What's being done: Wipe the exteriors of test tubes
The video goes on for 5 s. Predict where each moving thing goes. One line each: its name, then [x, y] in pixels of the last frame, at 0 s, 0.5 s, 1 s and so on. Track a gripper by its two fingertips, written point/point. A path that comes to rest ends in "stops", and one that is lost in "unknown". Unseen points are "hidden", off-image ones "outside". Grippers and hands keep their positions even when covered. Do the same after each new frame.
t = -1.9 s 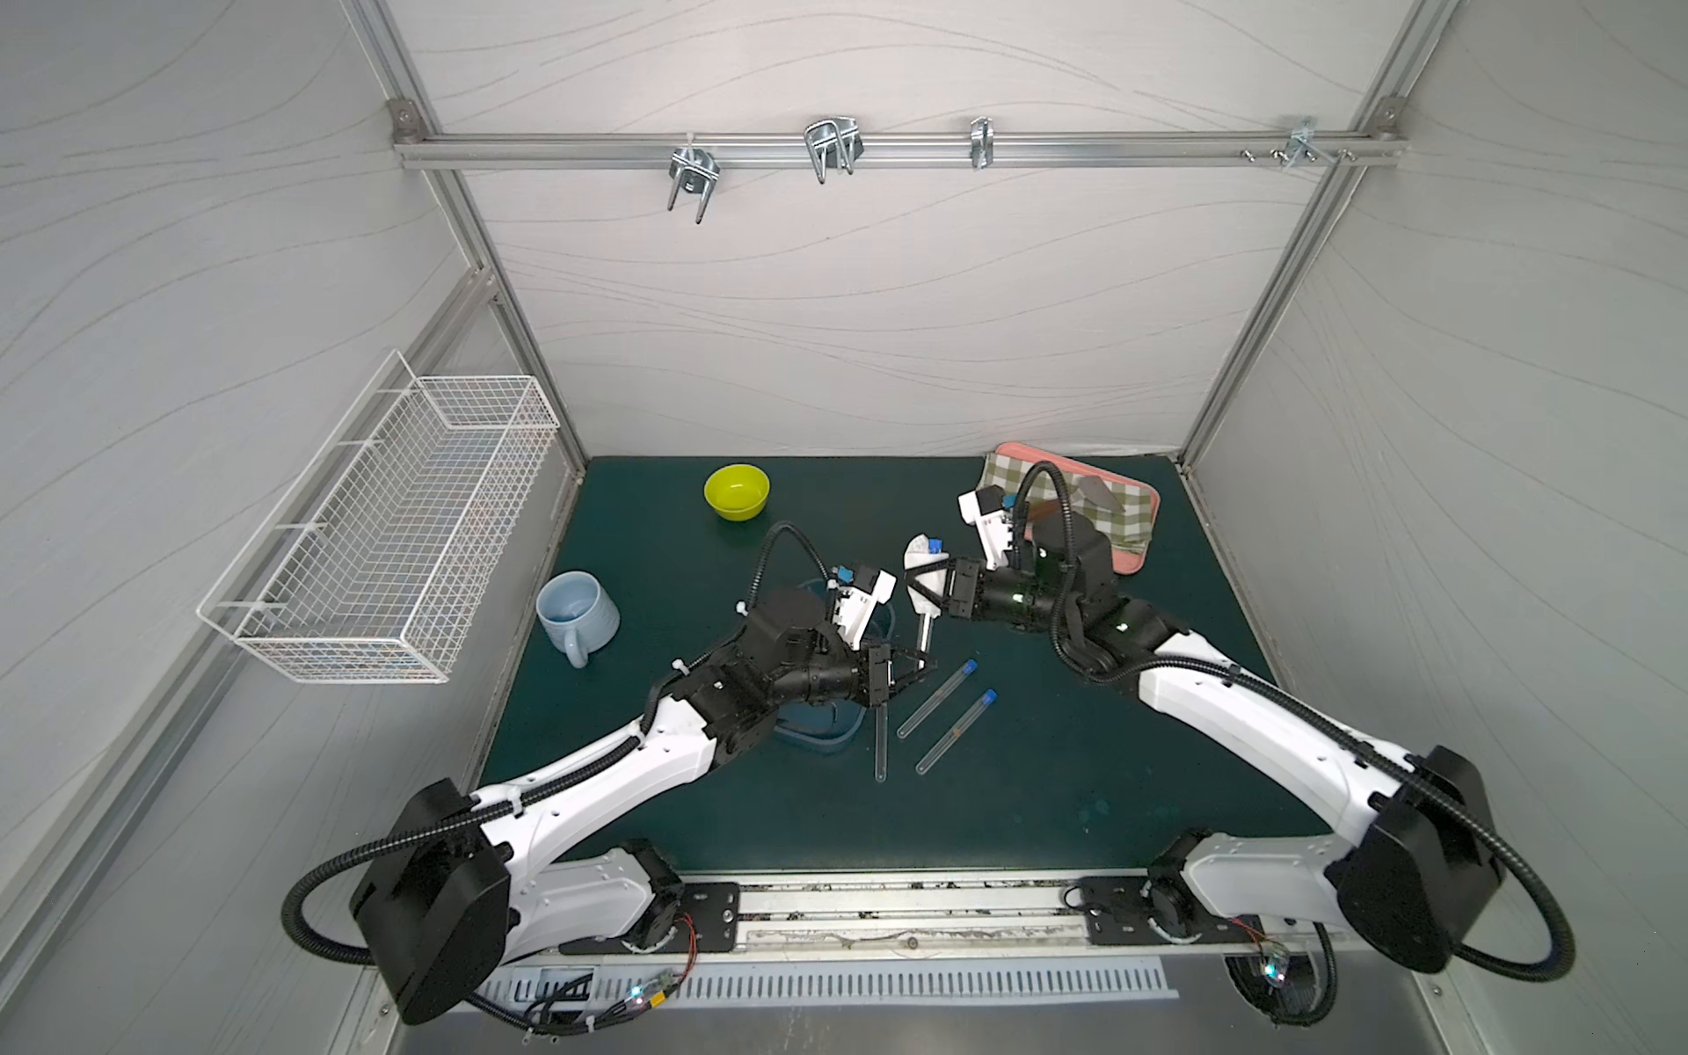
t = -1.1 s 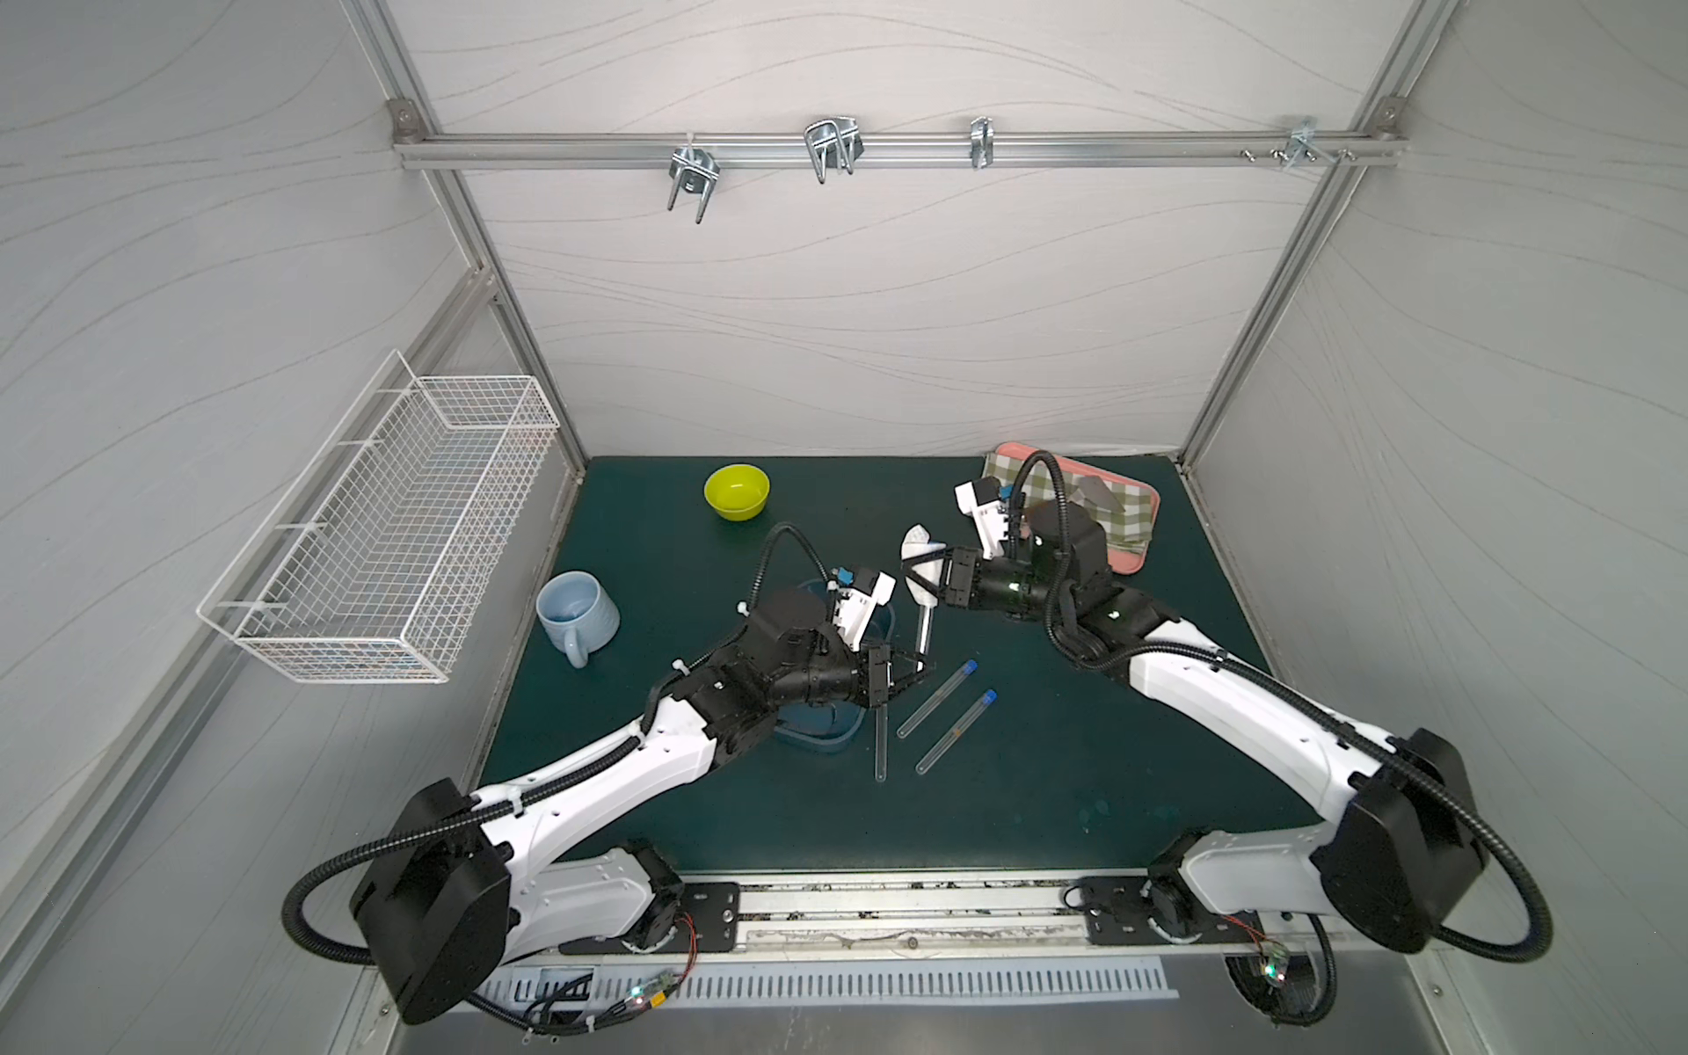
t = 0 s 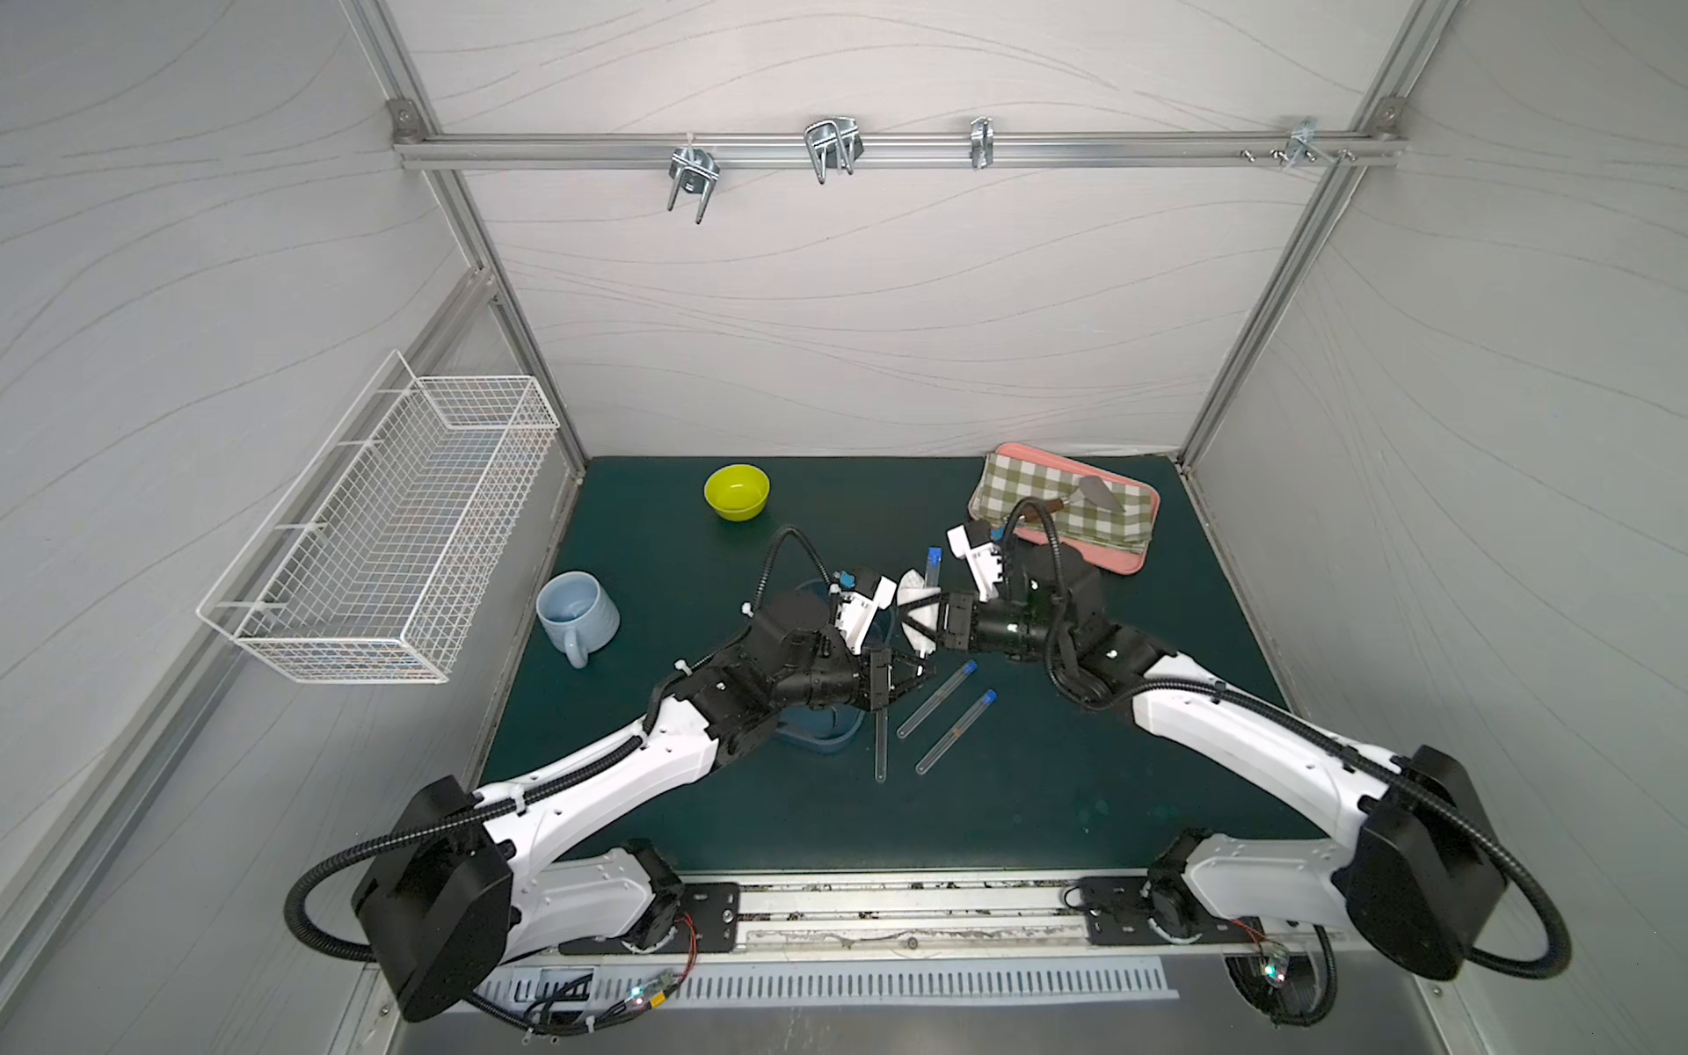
blue-capped test tube: [926, 609] [926, 599] [928, 618] [913, 651] [913, 651] [911, 651] [908, 651] stops
white wipe: [918, 612] [915, 612] [917, 631] [902, 665] [900, 670] [898, 671] [896, 669] [894, 667] [894, 669] [892, 640] [889, 671]
left gripper: [923, 665]/[923, 675] [923, 657]/[923, 673] [907, 638]/[907, 660] [913, 609]/[913, 622] [913, 609]/[913, 621] [910, 608]/[910, 619] [906, 606]/[906, 617] stops
right gripper: [897, 607]/[897, 620] [894, 609]/[894, 622] [899, 626]/[899, 639] [883, 662]/[883, 675] [882, 666]/[882, 679] [880, 666]/[880, 679] [878, 664]/[878, 677] [876, 662]/[876, 675] [876, 664]/[876, 677] [871, 633]/[871, 646] [870, 665]/[870, 678]

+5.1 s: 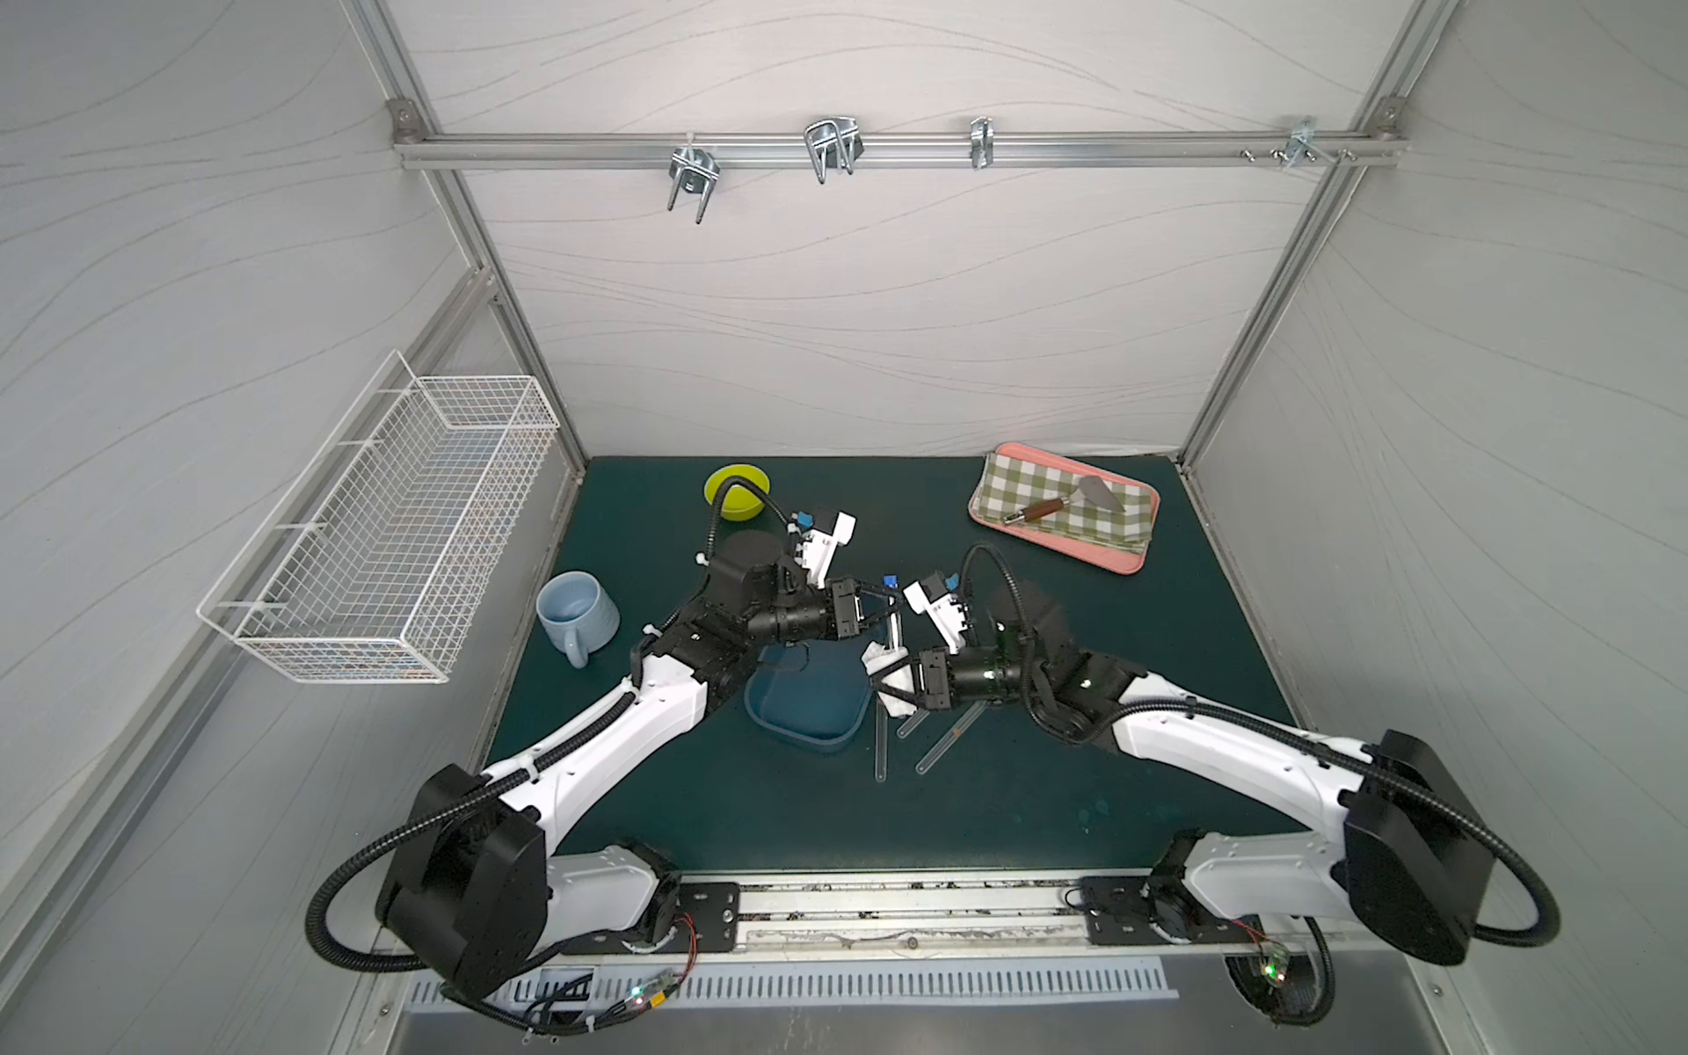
blue-capped test tube: [899, 646] [896, 644] [892, 642] [890, 640] [893, 645] [889, 642] [890, 645] [888, 643] [890, 647] [874, 630] [848, 612]
white wipe: [889, 680] [889, 663] [888, 643] [886, 649] [887, 670] [888, 642] [886, 676] [886, 641] [889, 688] [904, 713] [934, 728]
left gripper: [899, 599]/[899, 609] [897, 596]/[897, 608] [895, 594]/[895, 608] [892, 592]/[892, 605] [894, 598]/[894, 609] [891, 594]/[891, 608] [891, 598]/[891, 611] [890, 596]/[890, 608] [890, 600]/[890, 610] [875, 582]/[875, 592] [851, 563]/[851, 573]
right gripper: [870, 675]/[870, 688] [869, 656]/[869, 669] [867, 635]/[867, 648] [866, 641]/[866, 655] [867, 664]/[867, 677] [865, 632]/[865, 646] [862, 670]/[862, 683] [863, 631]/[863, 645] [868, 680]/[868, 693] [882, 706]/[882, 720] [911, 723]/[911, 736]

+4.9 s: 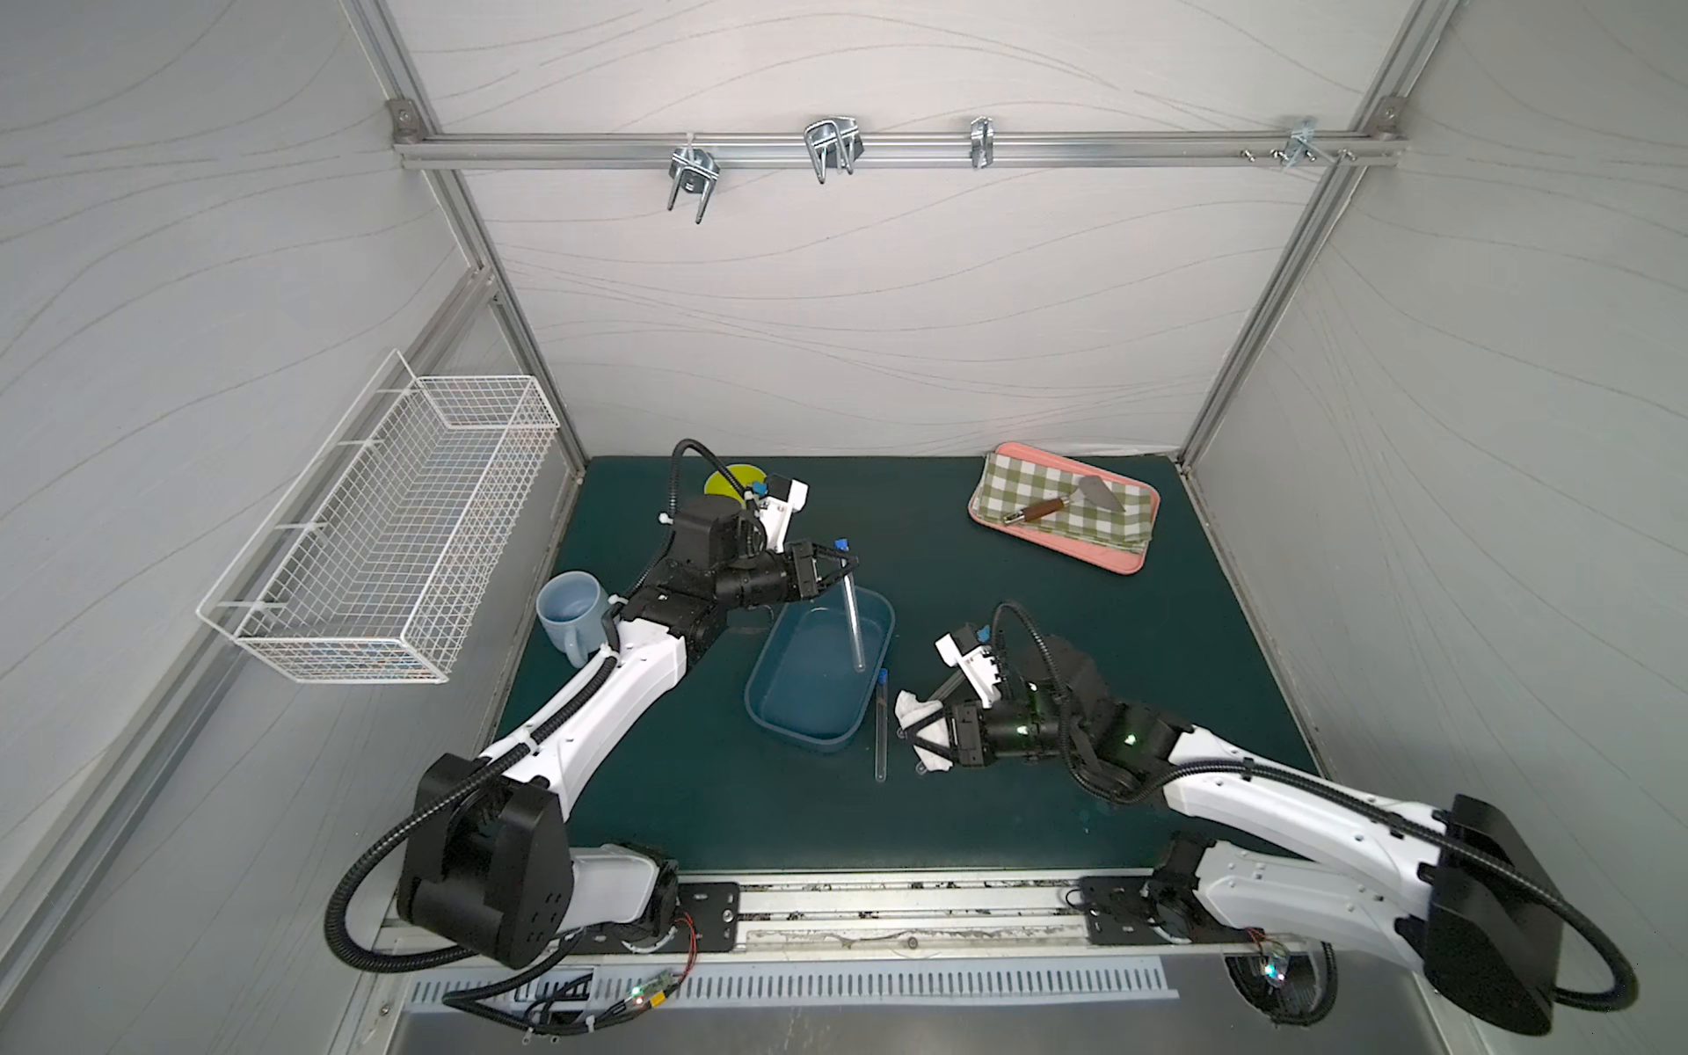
blue-capped test tube: [852, 607] [833, 633] [824, 653] stops
white wipe: [923, 731] [980, 719] [1007, 718] [1014, 722] [1018, 723] [1020, 720] [1030, 718] [1054, 715] stops
left gripper: [854, 557]/[854, 567] [840, 589]/[836, 597] [837, 617]/[828, 622] [841, 626]/[828, 628] [844, 625]/[826, 628] [844, 618]/[821, 621] [851, 583]/[841, 602] [850, 619]/[844, 642] [854, 627]/[849, 651] stops
right gripper: [899, 725]/[899, 738] [958, 714]/[958, 727] [986, 713]/[986, 726] [993, 717]/[993, 730] [997, 717]/[997, 731] [999, 713]/[999, 726] [1015, 708]/[1018, 721] [1034, 689]/[1037, 706] [1030, 667]/[1030, 693] [1036, 653]/[1031, 685] [1005, 652]/[1003, 684]

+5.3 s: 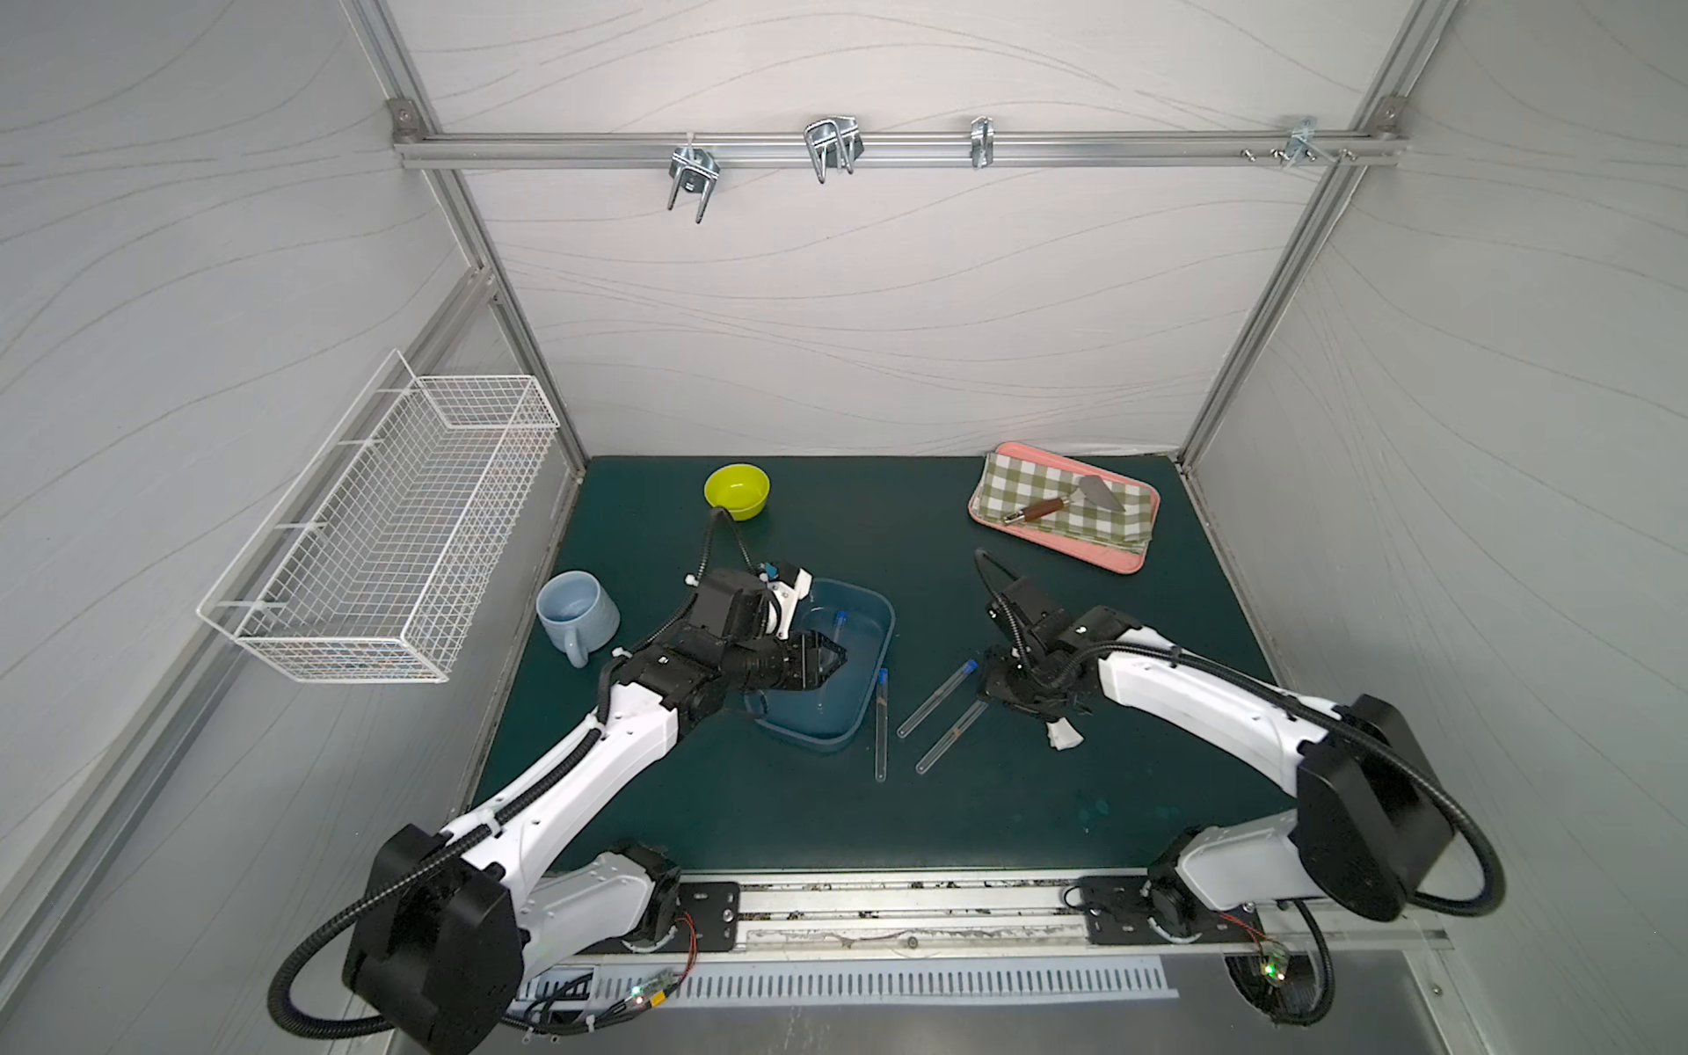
blue-capped test tube: [955, 733] [955, 733] [955, 733] [955, 733] [962, 741] [968, 725] [976, 663] [981, 636] [979, 641] [979, 639] [947, 619]
left gripper: [847, 649]/[841, 670] [844, 660]/[839, 681] [844, 664]/[839, 685] [844, 667]/[839, 688] [844, 667]/[839, 688] [859, 675]/[853, 698] [930, 686]/[923, 708] [974, 684]/[966, 705] [981, 680]/[973, 699] [979, 678]/[973, 690] [947, 661]/[944, 672]
right gripper: [979, 665]/[981, 696] [968, 671]/[988, 696] [963, 681]/[989, 703] [965, 692]/[991, 706] [970, 700]/[989, 707] [972, 683]/[985, 687] [982, 619]/[990, 628] [991, 591]/[996, 601] [986, 596]/[992, 607] [984, 578]/[989, 604] [1041, 602]/[1042, 629]

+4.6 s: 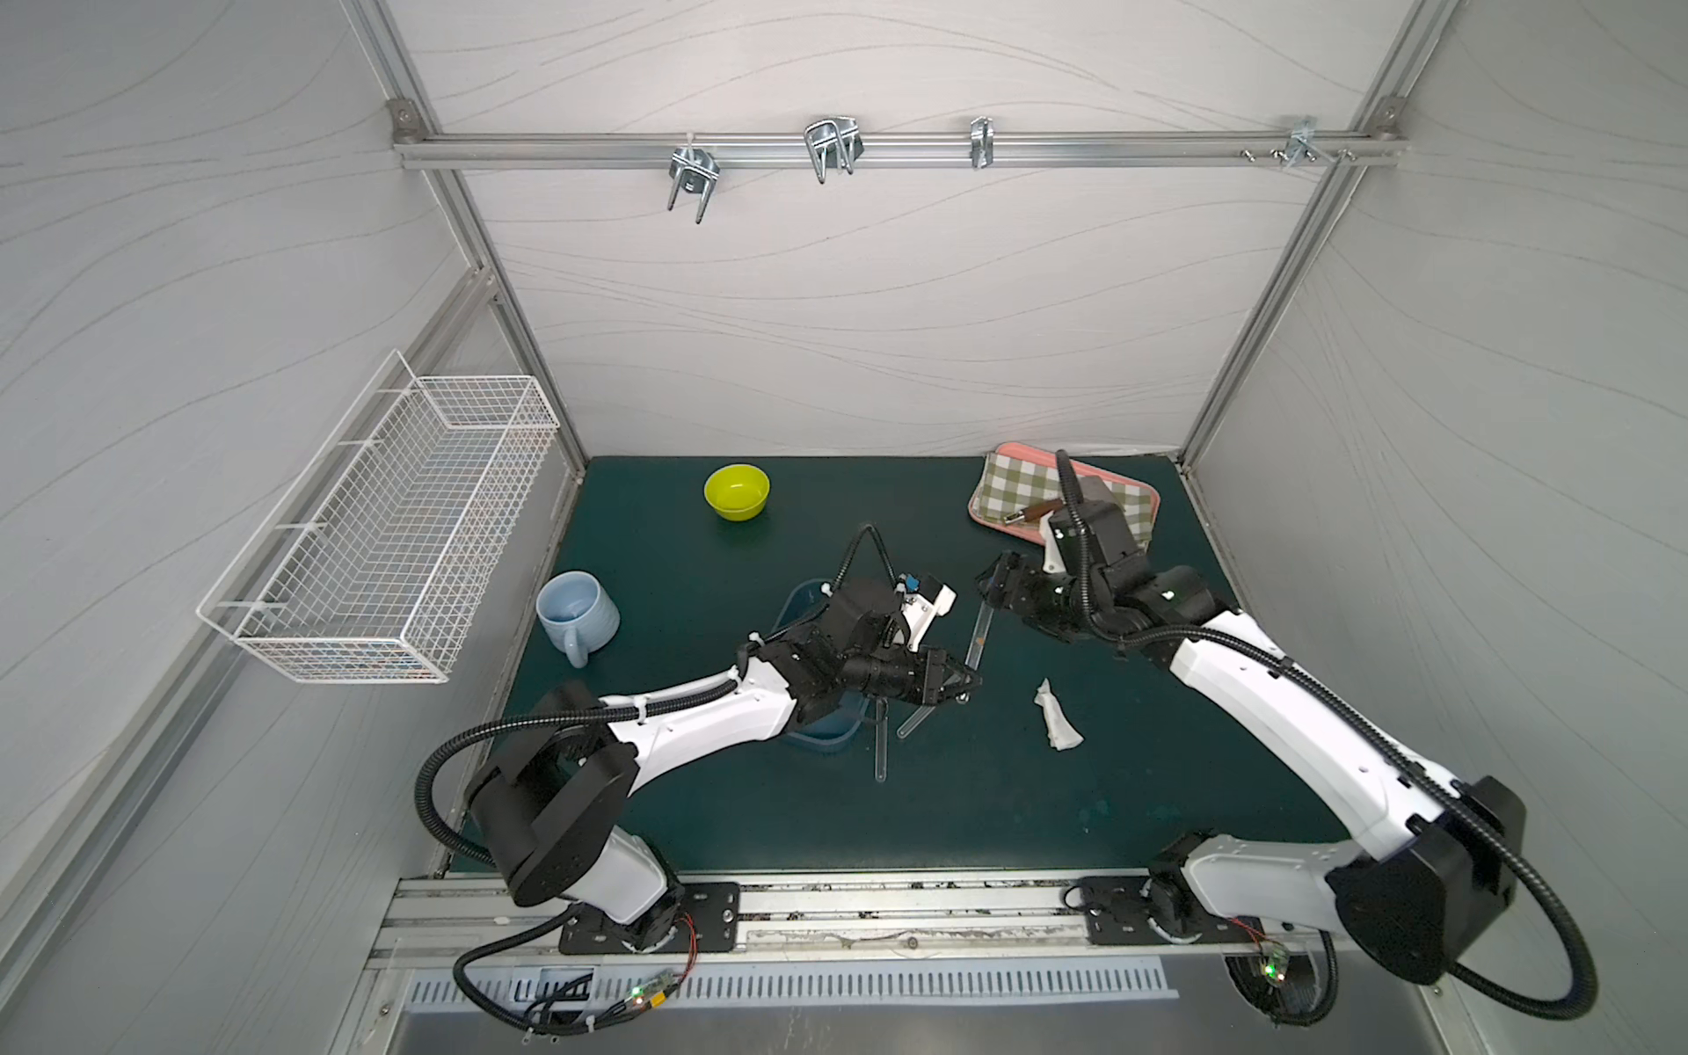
blue-capped test tube: [979, 638] [939, 615] [918, 622] [918, 620] [913, 617] [907, 622] stops
white wipe: [1058, 717] [1058, 717] [1058, 717] [1058, 717] [1010, 712] [1045, 709] [1076, 678] [1094, 659] [1094, 658] [1094, 657] [1040, 622]
left gripper: [979, 678]/[973, 688] [939, 657]/[936, 667] [915, 670]/[913, 680] [915, 667]/[913, 678] [910, 665]/[907, 675] [905, 670]/[902, 680] stops
right gripper: [984, 575]/[989, 604] [1055, 609]/[1055, 636] [1029, 675]/[1050, 694] [1037, 688]/[1052, 696] [1010, 683]/[1021, 691] [1058, 686]/[1076, 699] [1035, 664]/[1060, 673] [1029, 648]/[1055, 653] [1050, 641]/[1070, 644] [1071, 633]/[1084, 636] [1042, 593]/[1047, 603]

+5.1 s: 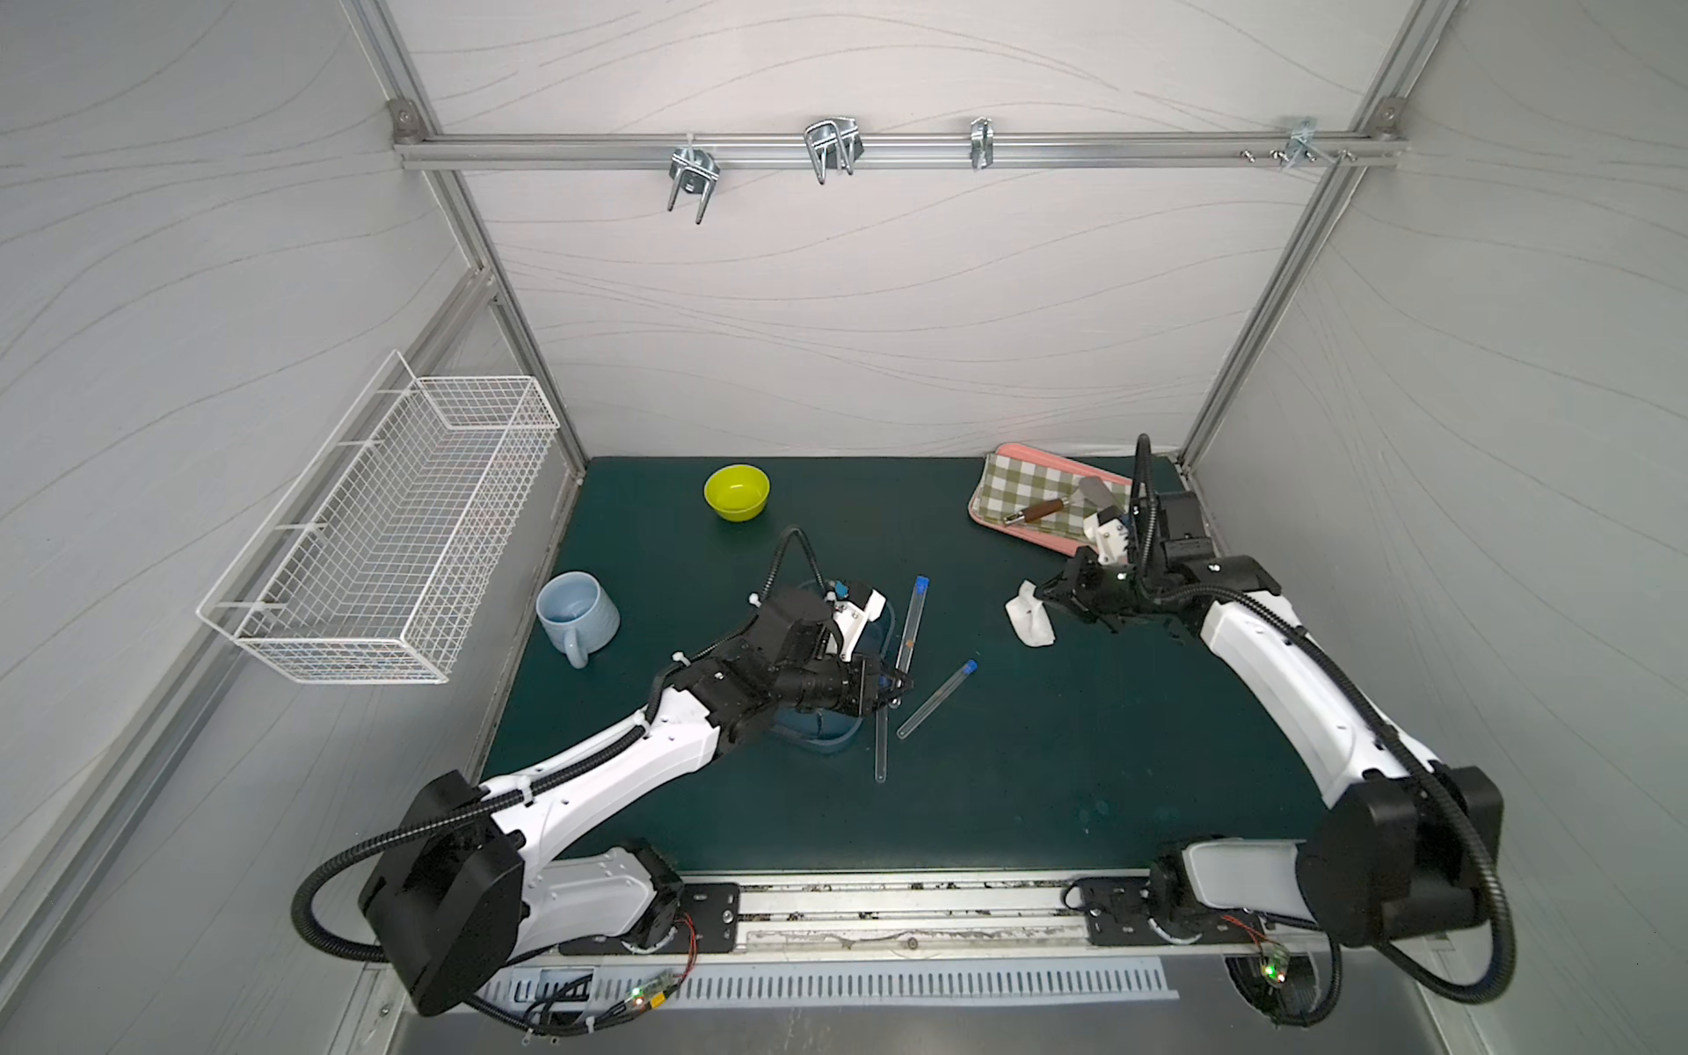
blue-capped test tube: [910, 636] [939, 620] [944, 617] [946, 619] [947, 619] [949, 617] [949, 617] [944, 615] [940, 619] [939, 609] [939, 605]
white wipe: [1029, 615] [955, 617] [944, 615] [948, 618] [950, 618] [952, 615] [947, 617] [939, 617] stops
left gripper: [907, 680]/[905, 691] [942, 662]/[939, 673] [949, 657]/[947, 667] [953, 657]/[951, 667] [956, 656]/[954, 667] [960, 654]/[957, 665] [957, 657]/[955, 667] [949, 659]/[947, 670] [943, 662]/[940, 672] [944, 653]/[941, 664] [942, 647]/[939, 658]
right gripper: [1037, 586]/[1039, 596] [968, 591]/[971, 601] [947, 586]/[949, 596] [939, 572]/[946, 589] [934, 558]/[946, 586] [952, 557]/[957, 586] [949, 604]/[955, 625] [934, 599]/[936, 615] [927, 610]/[930, 623] [925, 591]/[927, 604] [919, 606]/[922, 619]

